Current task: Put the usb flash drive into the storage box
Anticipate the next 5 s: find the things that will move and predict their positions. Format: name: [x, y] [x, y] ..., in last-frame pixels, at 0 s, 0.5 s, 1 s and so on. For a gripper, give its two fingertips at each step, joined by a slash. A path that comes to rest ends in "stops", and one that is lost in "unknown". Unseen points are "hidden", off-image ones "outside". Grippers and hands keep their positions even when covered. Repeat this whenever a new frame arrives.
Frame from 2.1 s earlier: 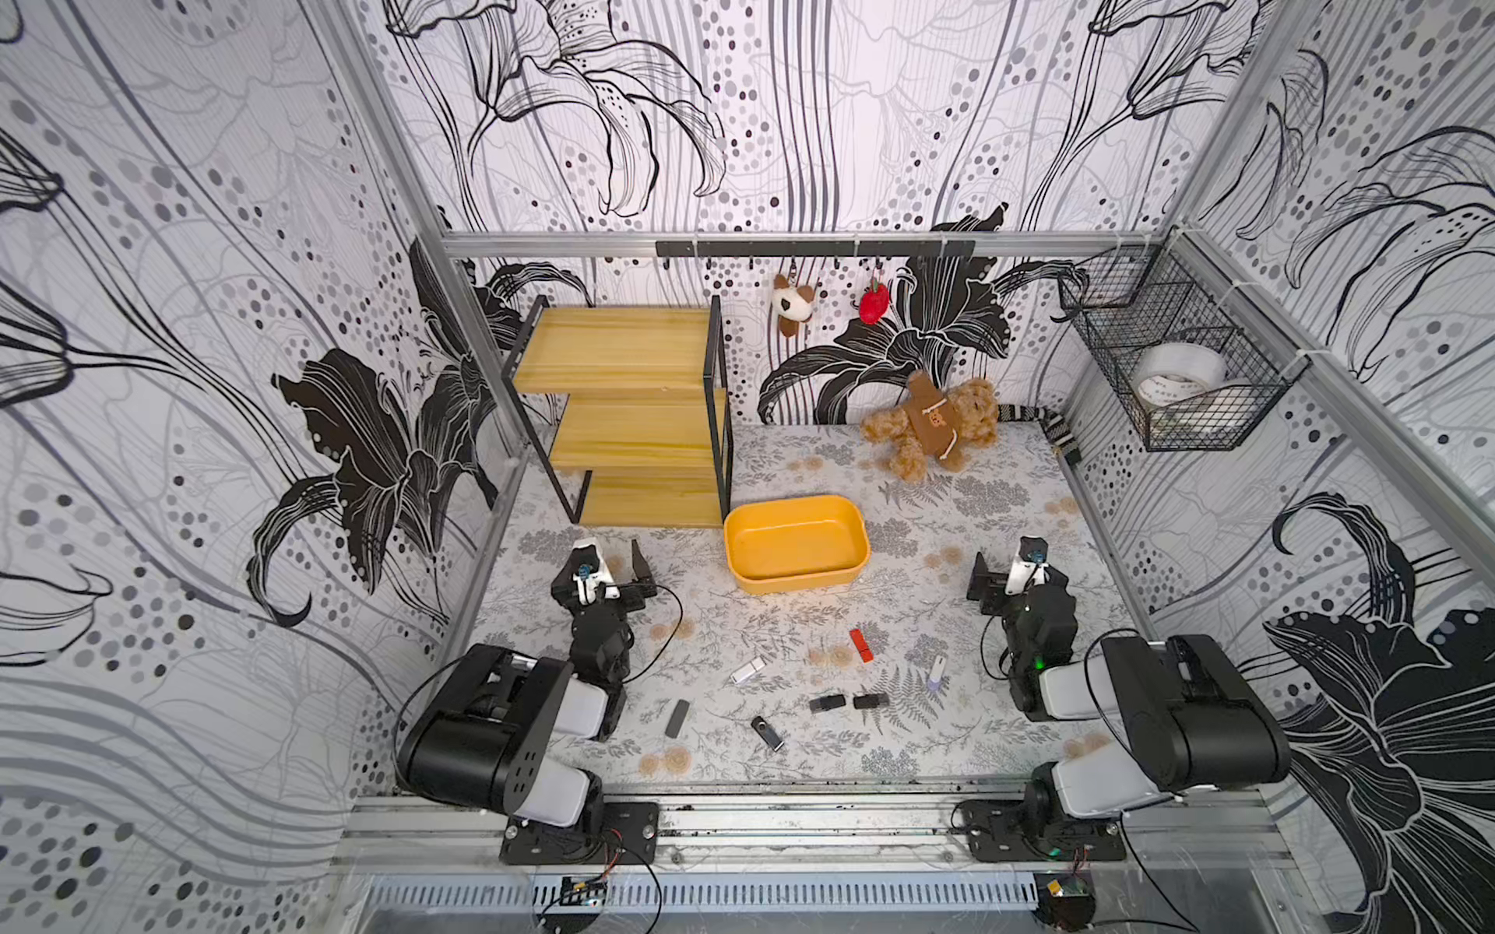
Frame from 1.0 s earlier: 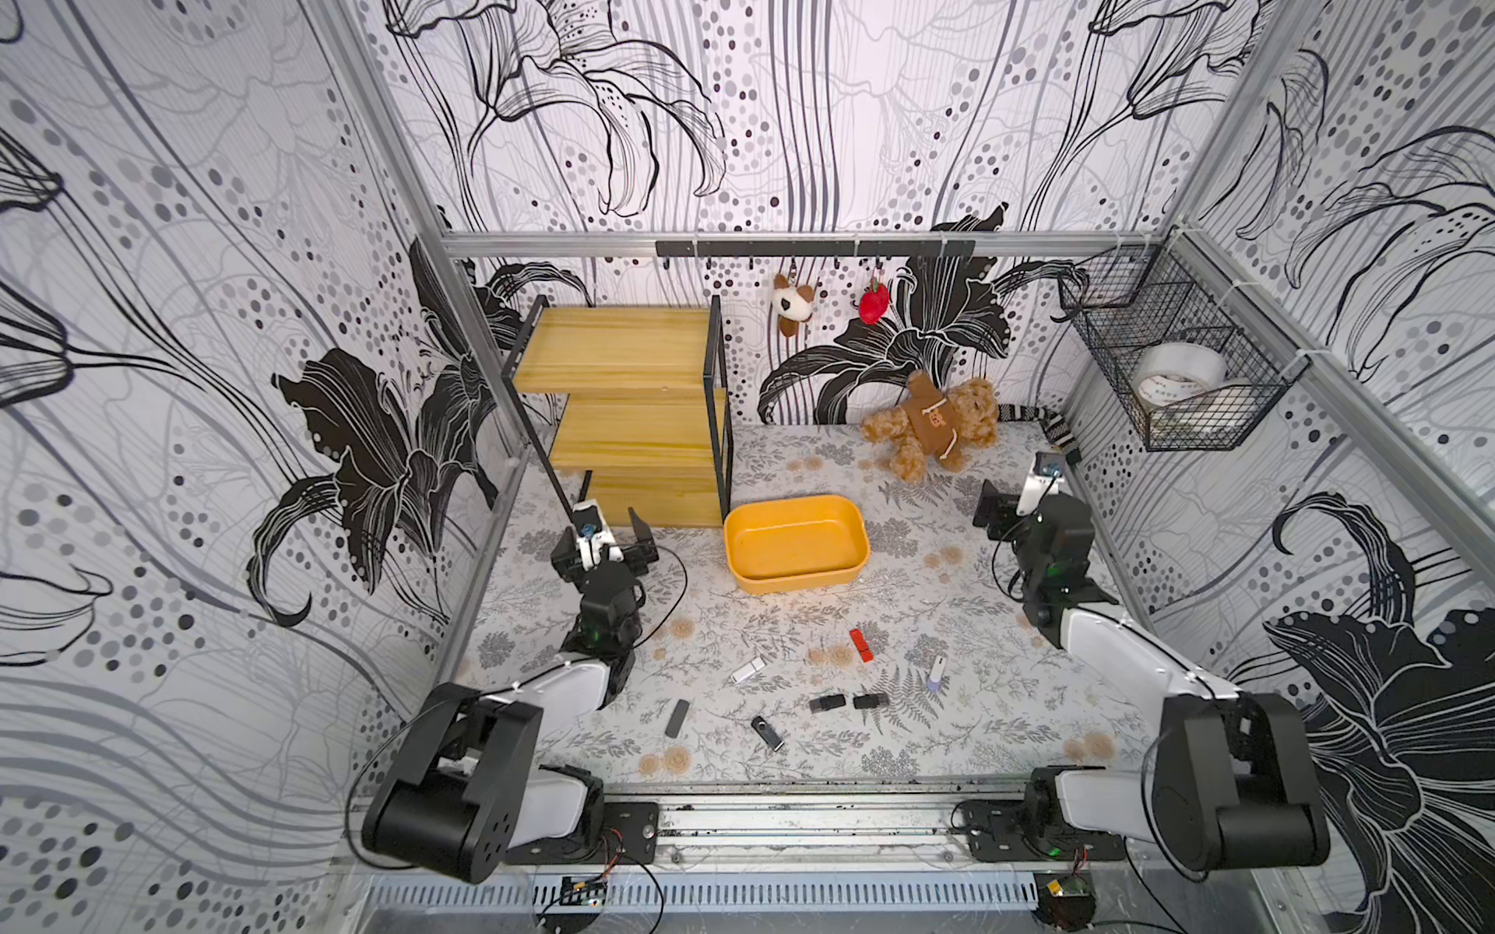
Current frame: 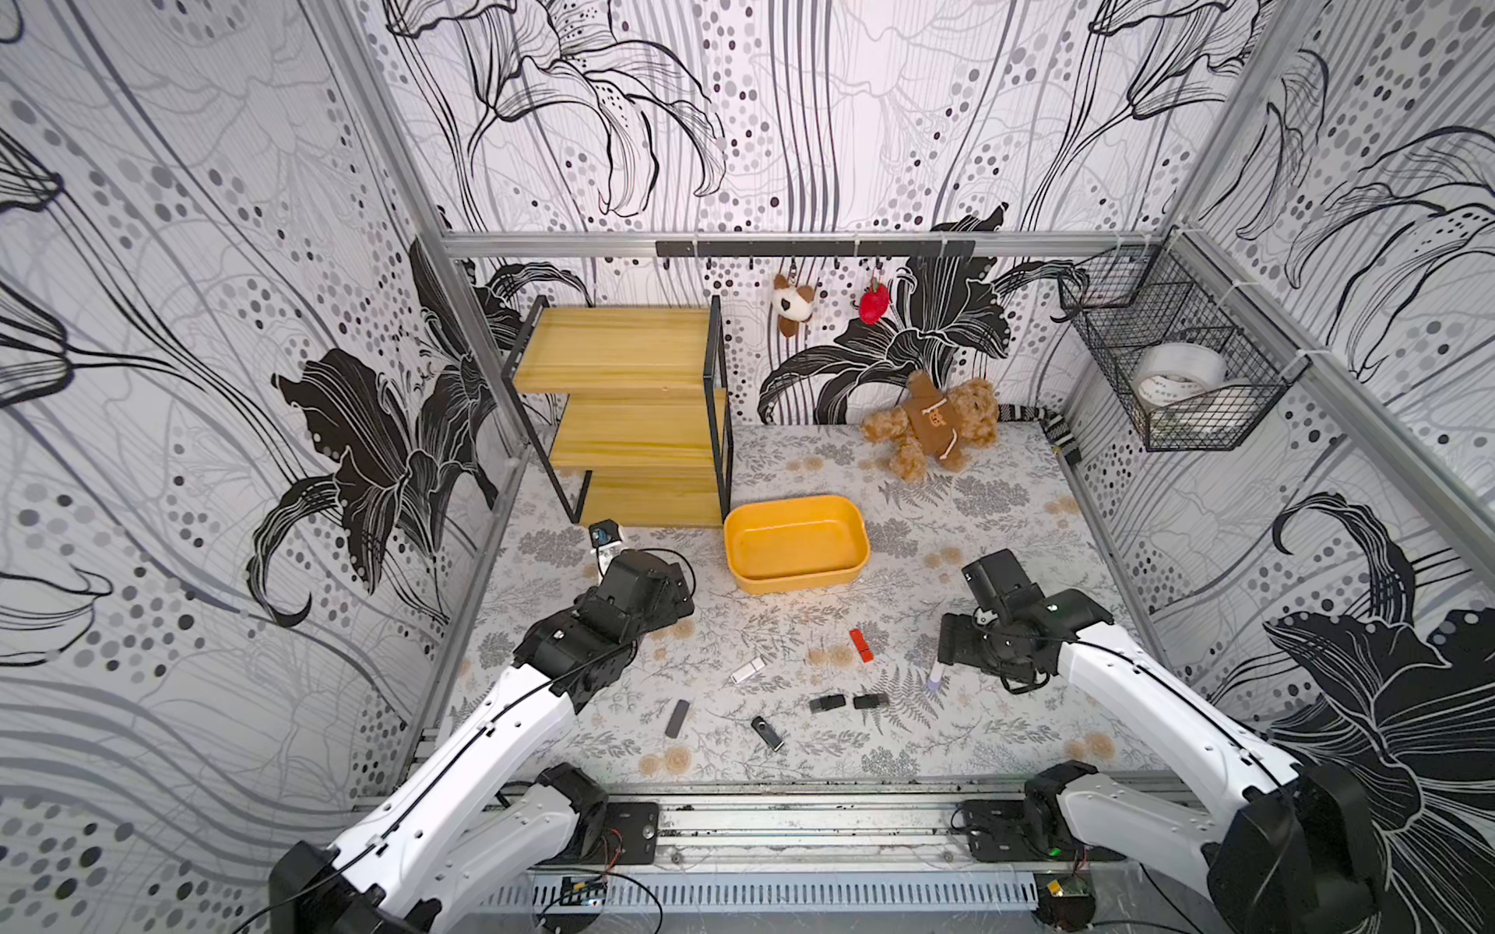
gray usb drive: [677, 717] [677, 717] [677, 717] [677, 717] [677, 717] [677, 717] hidden hidden hidden hidden [710, 708]
robot's left gripper: [621, 597]/[680, 580] [634, 615]/[693, 600] [638, 625]/[696, 611] [643, 633]/[701, 618] [660, 671]/[713, 657] [660, 711]/[706, 698] [669, 723]/[701, 712] [680, 722]/[699, 715] [686, 719]/[698, 715] [692, 717]/[701, 714] [717, 685]/[717, 685]
robot's right gripper: [939, 650]/[992, 663] [922, 665]/[967, 674] [914, 672]/[953, 679] [921, 674]/[945, 678] [929, 676]/[939, 678] [928, 676]/[939, 677] [928, 676]/[939, 677] [928, 676]/[939, 677] [928, 676]/[939, 677] [927, 672]/[937, 673] [894, 570]/[904, 570]

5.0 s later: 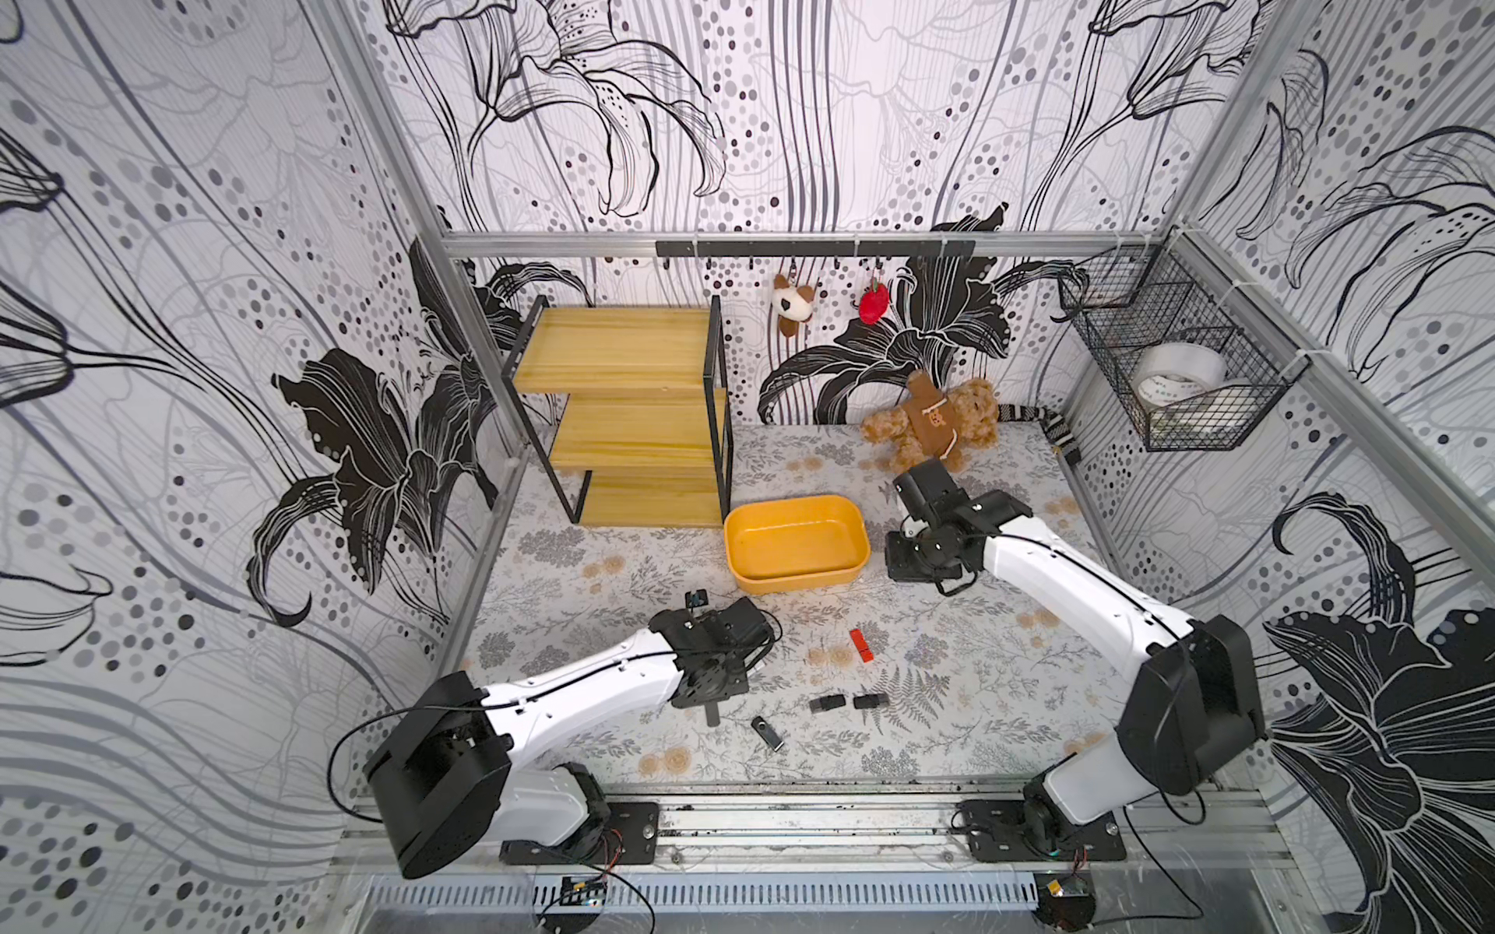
gray usb drive: [710, 708] [710, 708] [710, 708] [710, 708] [710, 708] [710, 708] [711, 707] [716, 701] [707, 682] [696, 676] [692, 668]
robot's left gripper: [717, 685]/[717, 685] [725, 634]/[725, 634] [697, 653]/[718, 650] [682, 689]/[717, 683] [691, 702]/[727, 695] [695, 711]/[723, 707] [709, 709]/[719, 708] [710, 707]/[719, 706] [703, 678]/[712, 677] [692, 671]/[701, 669] [688, 668]/[697, 666]
robot's right gripper: [894, 570]/[904, 570] [855, 531]/[865, 531] [829, 534]/[838, 532] [832, 538]/[841, 537] [822, 543]/[852, 537] [826, 507]/[859, 501] [863, 543]/[899, 538] [862, 634]/[899, 626] [848, 648]/[879, 641] [847, 651]/[871, 645] [856, 648]/[864, 646]

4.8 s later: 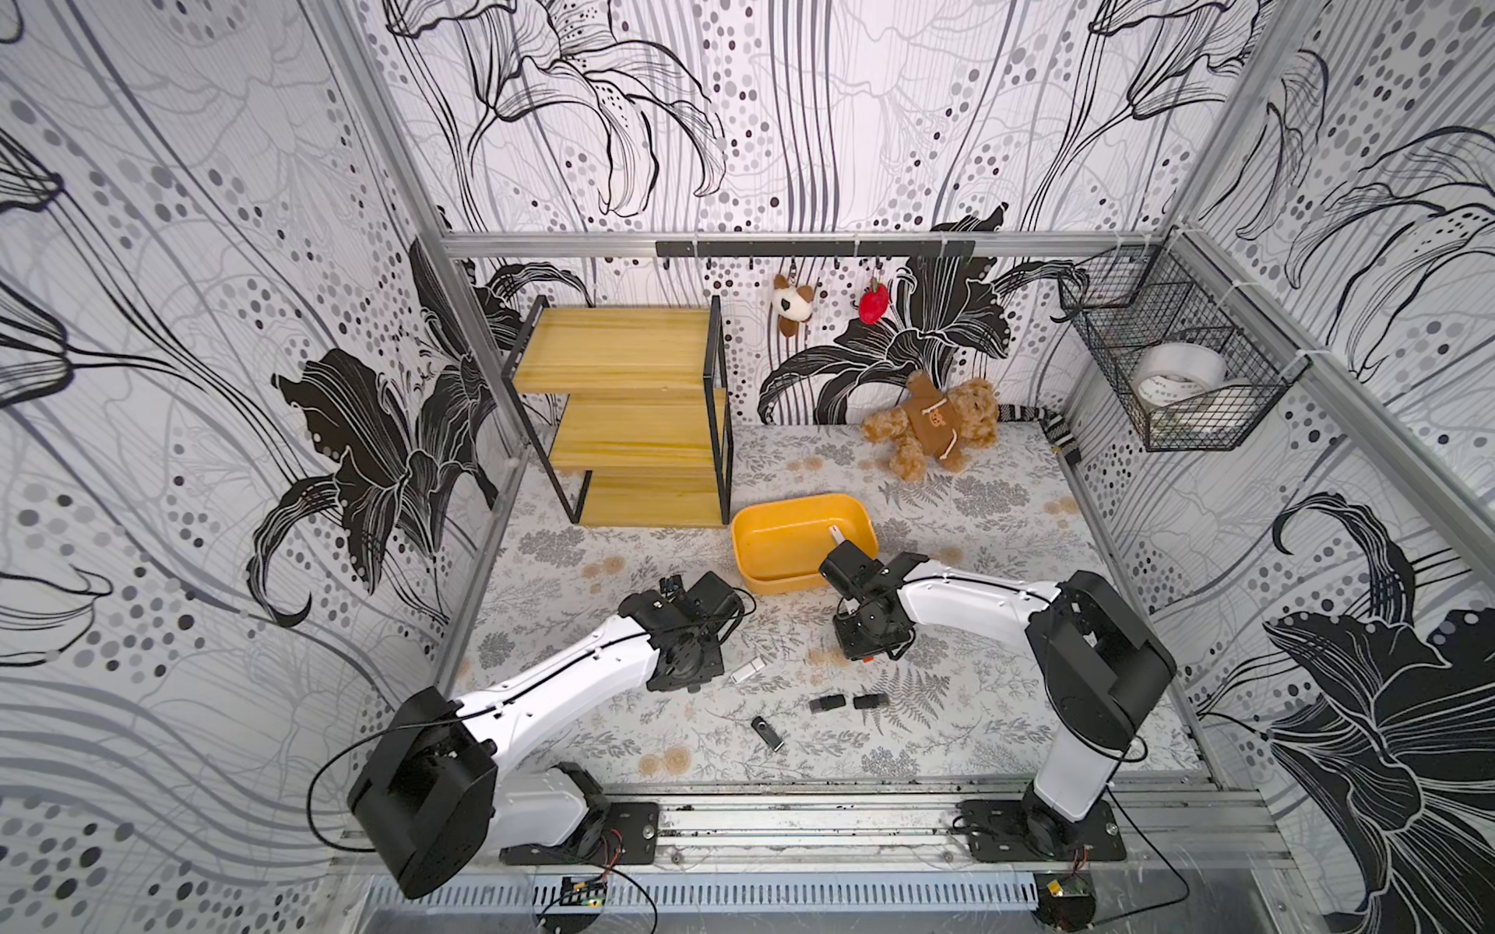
gray usb drive: [691, 675] [694, 658] hidden [745, 539] [752, 537] [757, 536] [769, 539] [771, 539] [780, 535] [786, 542] [772, 549]
red usb drive: [860, 644] [860, 644] hidden hidden [827, 535] stops
robot's left gripper: [689, 671]/[698, 669] [689, 654]/[699, 652] [726, 543]/[735, 542] [739, 531]/[748, 530] [744, 530]/[752, 529] [748, 528]/[757, 527] [762, 533]/[770, 533] [763, 530]/[771, 529] [775, 526]/[783, 525] [787, 530]/[794, 530] [763, 547]/[771, 547]
robot's right gripper: [851, 650]/[868, 645] [856, 648]/[864, 646] [830, 501]/[840, 499] [835, 517]/[844, 515] [824, 533]/[832, 532] [823, 539]/[831, 538] [819, 539]/[839, 534] [823, 506]/[845, 502] [904, 480]/[929, 481] [918, 514]/[943, 515] [917, 526]/[942, 528]

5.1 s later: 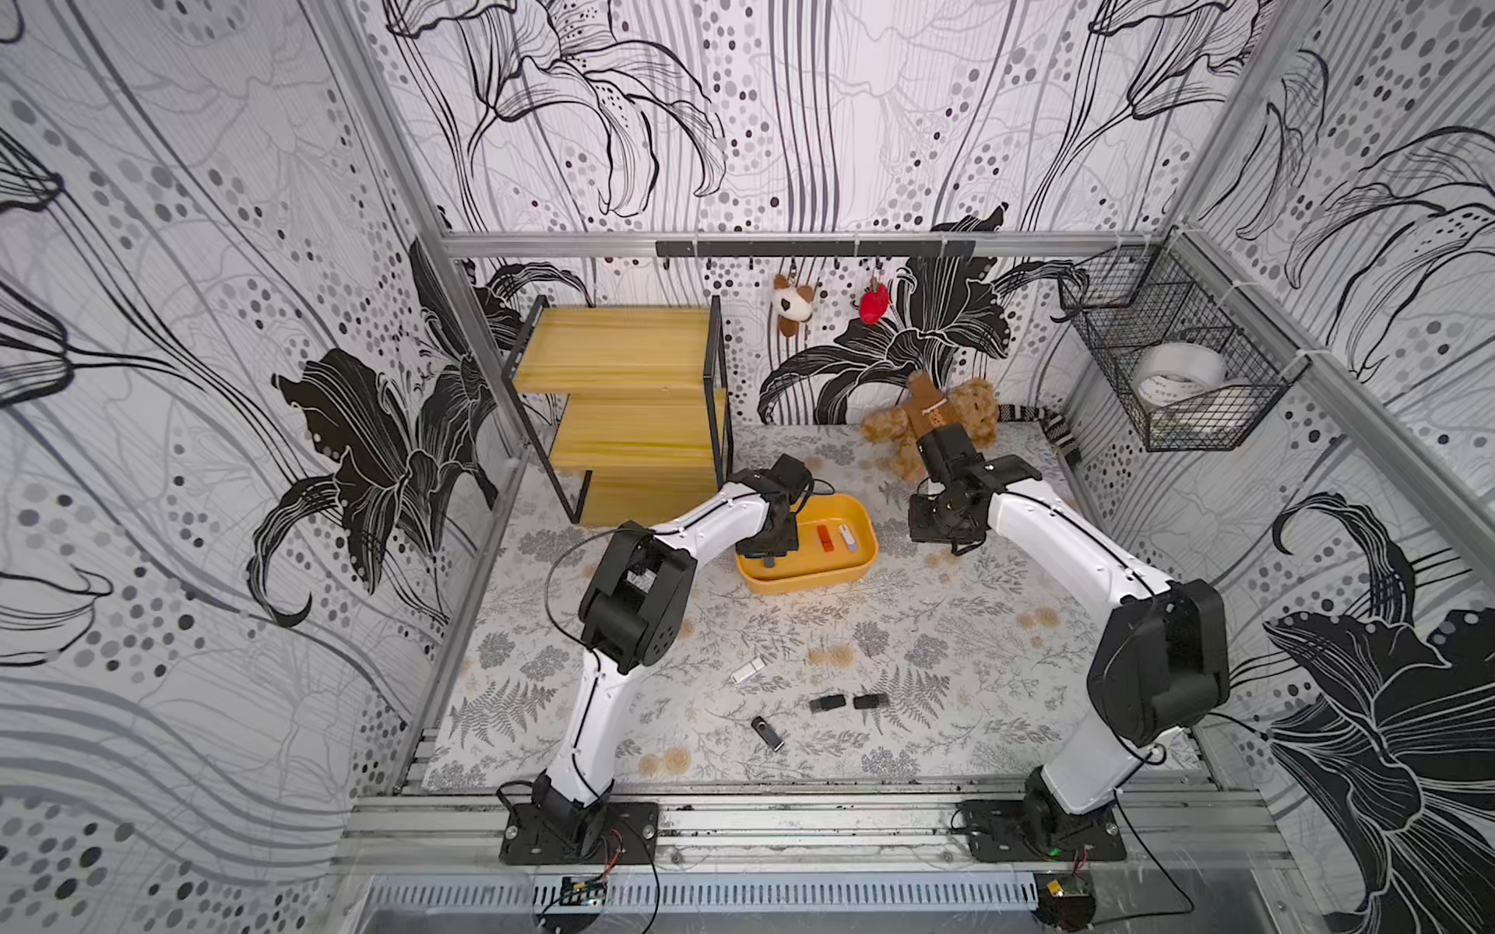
robot's left gripper: [761, 546]/[769, 546] [757, 546]/[765, 545] [754, 549]/[762, 549] [754, 551]/[762, 550] [753, 549]/[766, 548] [756, 536]/[777, 535] [735, 560]/[769, 559] [729, 652]/[769, 655] [729, 665]/[768, 669] [739, 670]/[765, 672] [745, 672]/[758, 673]
robot's right gripper: [917, 530]/[942, 531] [917, 531]/[943, 532] [917, 531]/[942, 532] [916, 531]/[941, 532] [916, 531]/[941, 533] [918, 536]/[943, 538] [895, 592]/[920, 592] [902, 601]/[928, 601] [903, 603]/[929, 604] [905, 609]/[930, 610] [903, 633]/[928, 633]

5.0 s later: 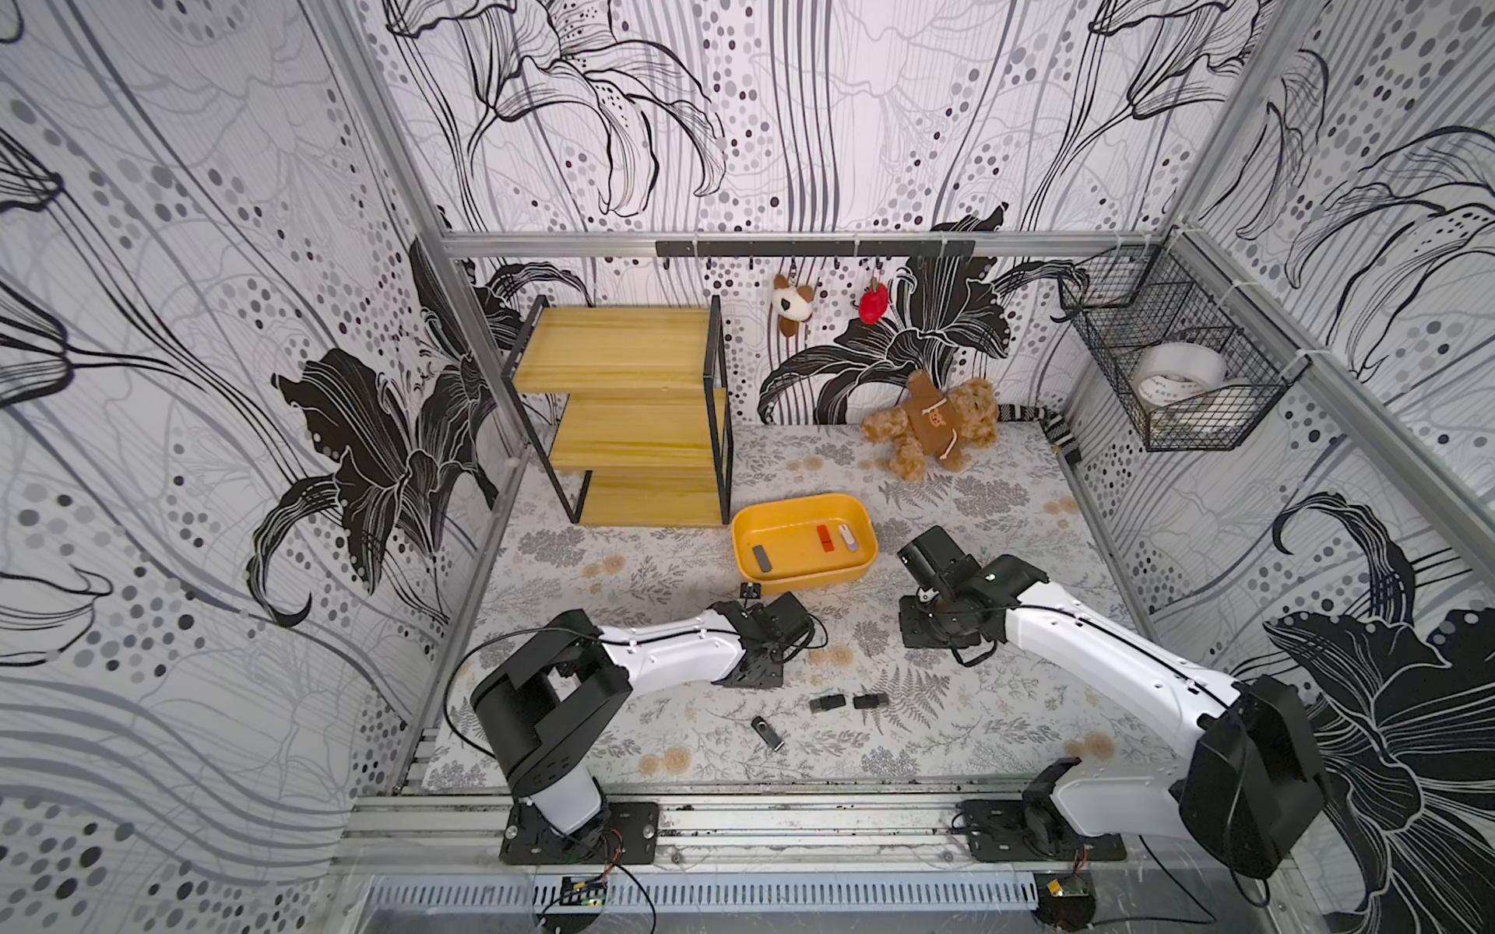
robot's left gripper: [745, 672]/[758, 673] [748, 674]/[756, 674] [740, 672]/[748, 672] [734, 647]/[742, 647] [727, 646]/[736, 646] stops
robot's right gripper: [903, 633]/[928, 633] [890, 647]/[917, 647] [892, 701]/[893, 701] [883, 716]/[884, 716] [887, 718]/[888, 718] [875, 685]/[876, 685] [865, 676]/[892, 672] [861, 697]/[887, 693] stops

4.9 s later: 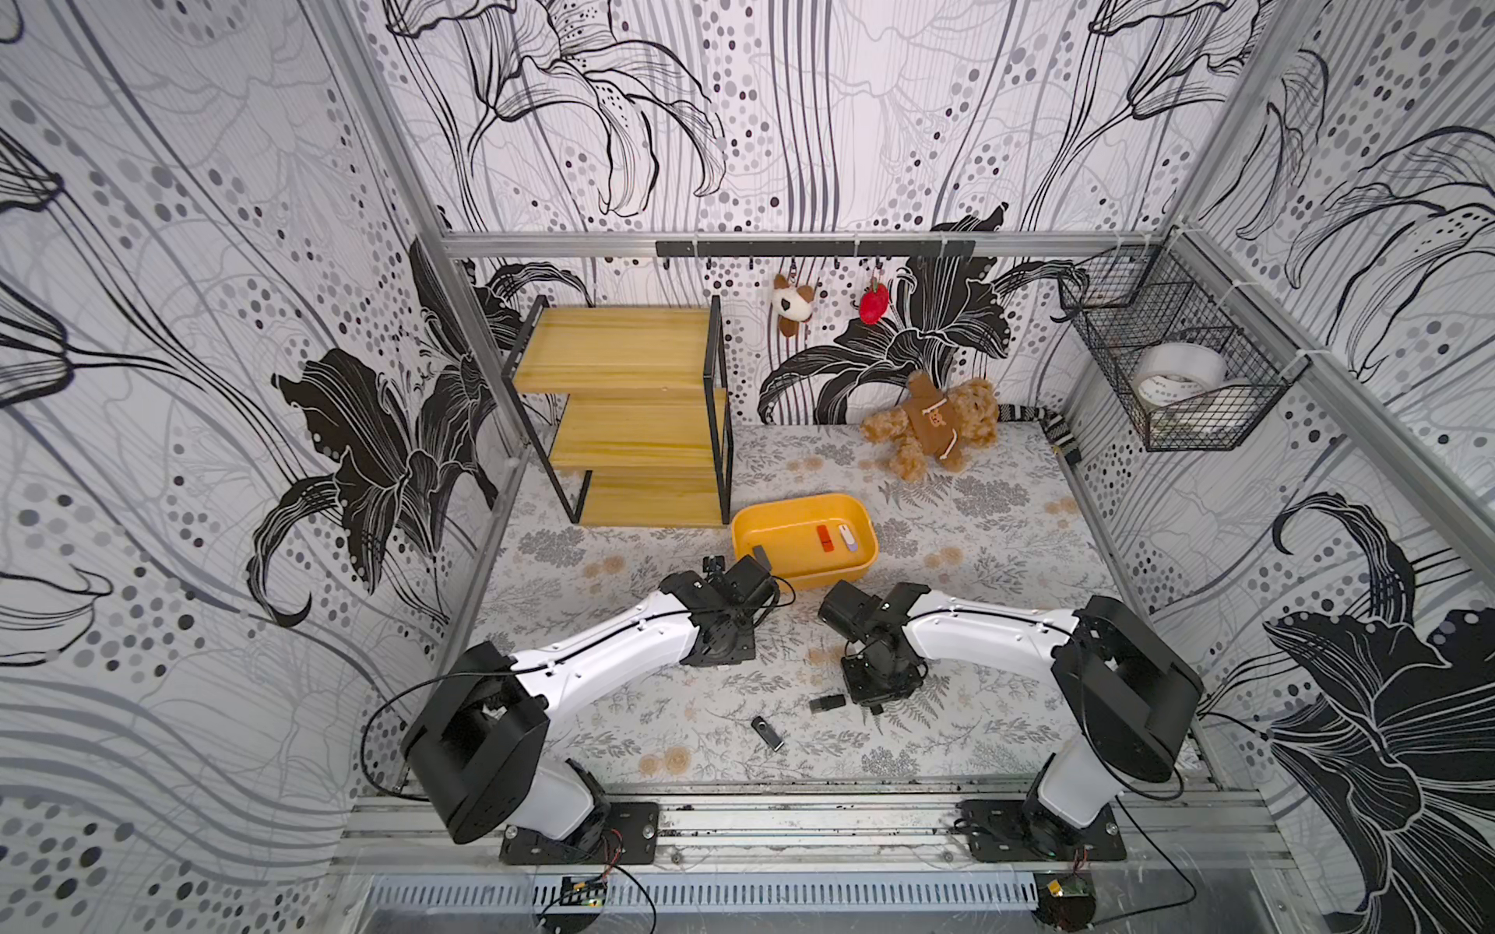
black usb drive: [874, 698] [876, 677] hidden [839, 539] [818, 535] stops
robot's left gripper: [720, 649]/[728, 648] [720, 628]/[728, 627] [709, 570]/[717, 568] [717, 565]/[725, 565] [724, 558]/[733, 557] [727, 559]/[735, 558] [729, 555]/[737, 554] [757, 530]/[765, 529] [774, 547]/[781, 546] stops
robot's right gripper: [865, 701]/[877, 698] [867, 679]/[880, 676] [838, 563]/[850, 562] [835, 537]/[846, 535] [814, 532]/[824, 530] [809, 538]/[819, 535] [806, 540]/[823, 536] [868, 493]/[890, 493] [908, 543]/[932, 545] [916, 556]/[940, 559] [918, 562]/[942, 565]

